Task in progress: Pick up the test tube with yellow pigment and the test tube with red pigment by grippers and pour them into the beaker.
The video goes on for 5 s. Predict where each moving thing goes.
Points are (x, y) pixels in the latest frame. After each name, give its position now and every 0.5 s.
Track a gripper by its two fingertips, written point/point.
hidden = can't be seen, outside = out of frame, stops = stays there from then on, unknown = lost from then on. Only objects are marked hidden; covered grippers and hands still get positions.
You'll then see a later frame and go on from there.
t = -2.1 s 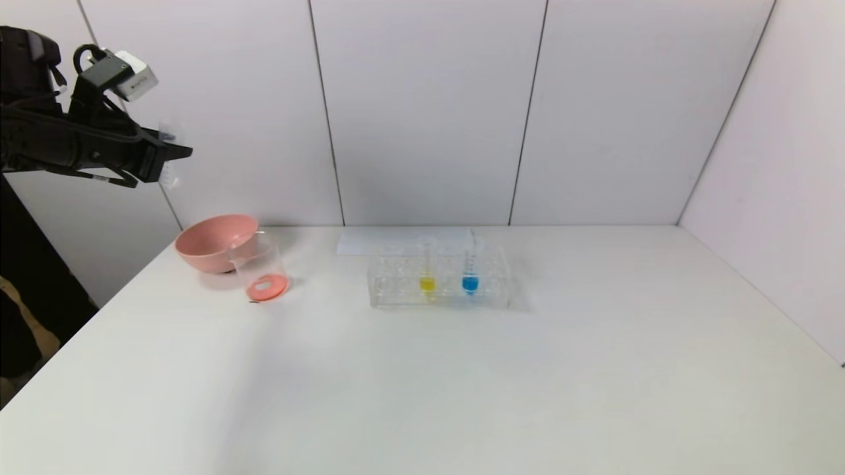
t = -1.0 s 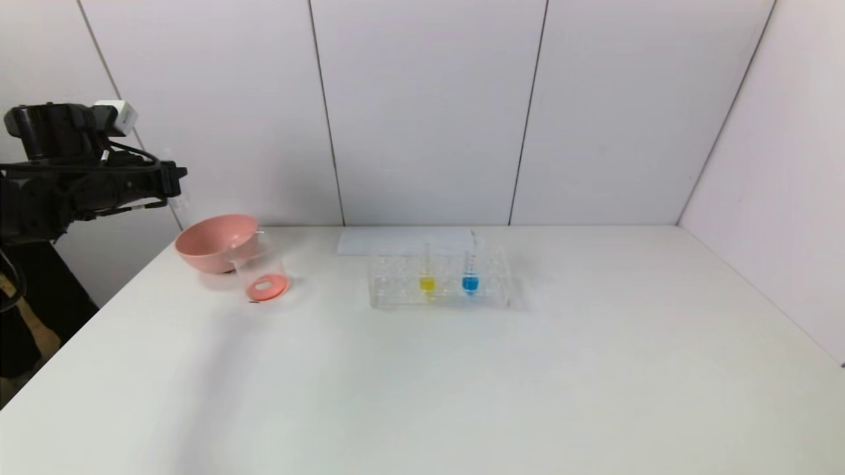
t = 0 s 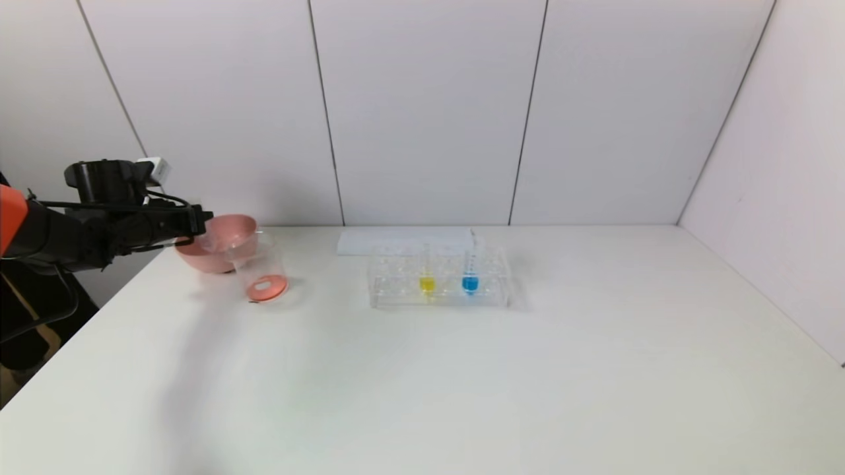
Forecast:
empty clear test tube: (201, 224) (199, 229) (213, 240) (222, 247) stops
robot's left gripper: (195, 216)/(206, 215) (193, 221)/(203, 220) (187, 222)/(205, 220) (170, 220)/(215, 215) (154, 188)/(205, 185) (174, 152)/(227, 153) (171, 138)/(230, 146) (173, 143)/(238, 158) (149, 179)/(217, 201) (158, 205)/(224, 231) (217, 221)/(276, 244)

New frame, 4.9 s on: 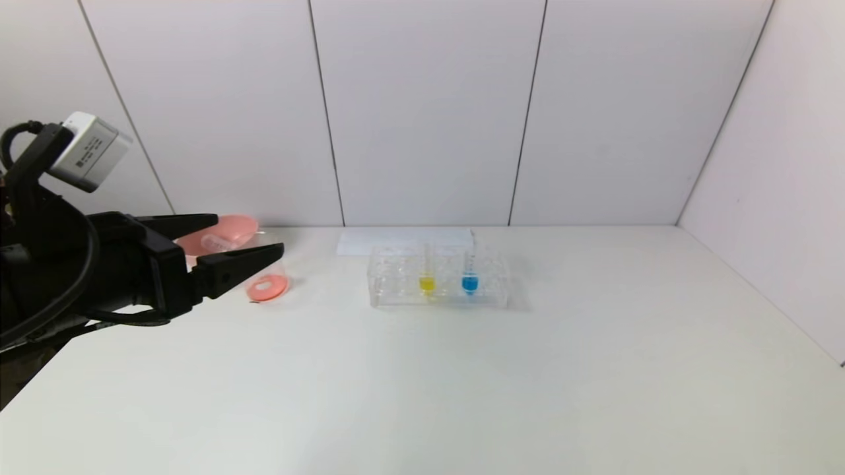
robot's left gripper: (208, 222)/(268, 247) (274, 208)/(331, 223) (337, 227)/(394, 241) (362, 239)/(420, 252) (381, 244)/(436, 256) (389, 249)/(443, 260) (399, 248)/(451, 258) (400, 252)/(451, 263) (400, 252)/(448, 262) (418, 257)/(431, 260) (418, 256)/(430, 259)

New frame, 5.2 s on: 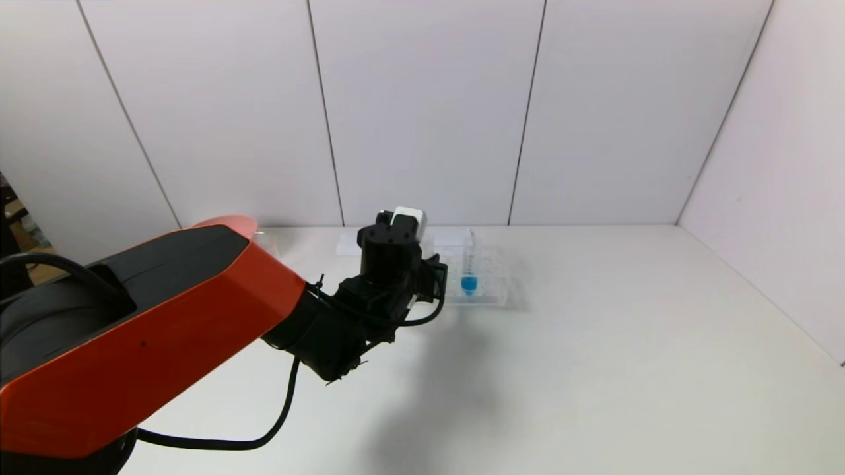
test tube with yellow pigment: (426, 264) (425, 252) (424, 234) (420, 221) (399, 209) (330, 187) (270, 171) (227, 167) (190, 171) (161, 179) (160, 189)
robot's left gripper: (418, 254)/(430, 257) (417, 245)/(429, 247) (417, 226)/(429, 229) (417, 212)/(430, 214) (393, 201)/(407, 203) (329, 176)/(343, 178) (264, 160)/(279, 161) (221, 157)/(237, 157) (182, 162)/(198, 162) (154, 172)/(169, 172) (149, 188)/(164, 187)

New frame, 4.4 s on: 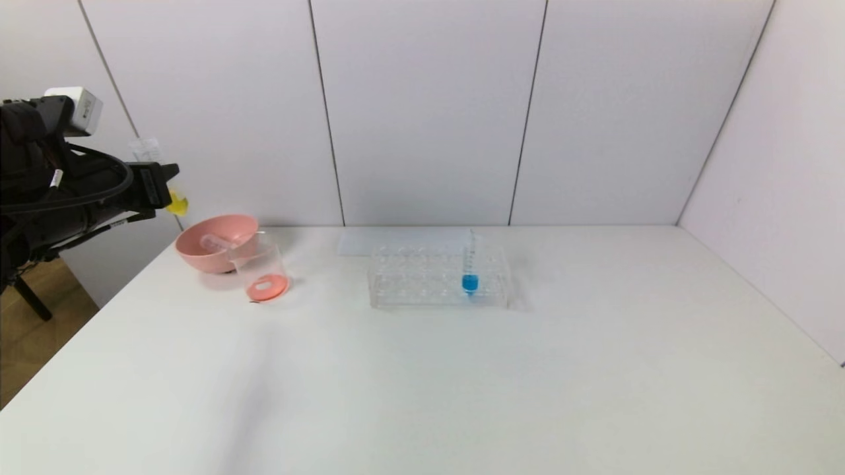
test tube with yellow pigment: (161, 177) (161, 187) (160, 197) (172, 204) (185, 205) (195, 209) (198, 213) (200, 216) (200, 221) (199, 225) (196, 227)
robot's left gripper: (157, 169)/(173, 169) (149, 186)/(164, 185) (152, 193)/(167, 193) (166, 196)/(179, 197) (181, 197)/(193, 197) (192, 202)/(204, 203) (195, 203)/(207, 204) (201, 208)/(212, 212) (200, 211)/(210, 216) (202, 219)/(211, 225) (197, 217)/(205, 225)

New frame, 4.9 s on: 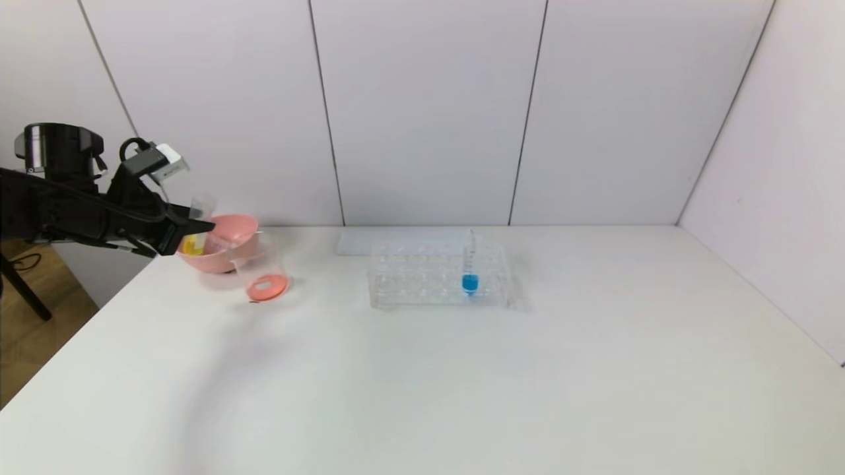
test tube with yellow pigment: (198, 227) (192, 228) (186, 229) (181, 229) (177, 231) (175, 232) (179, 231) (187, 228) (194, 223) (201, 219) (207, 215)
robot's left gripper: (199, 218)/(208, 225) (194, 224)/(202, 231) (189, 221)/(196, 229) (184, 223)/(189, 232) (182, 220)/(186, 230) (182, 226)/(184, 237) (189, 225)/(190, 236) (195, 222)/(195, 233) (202, 217)/(202, 229) stops

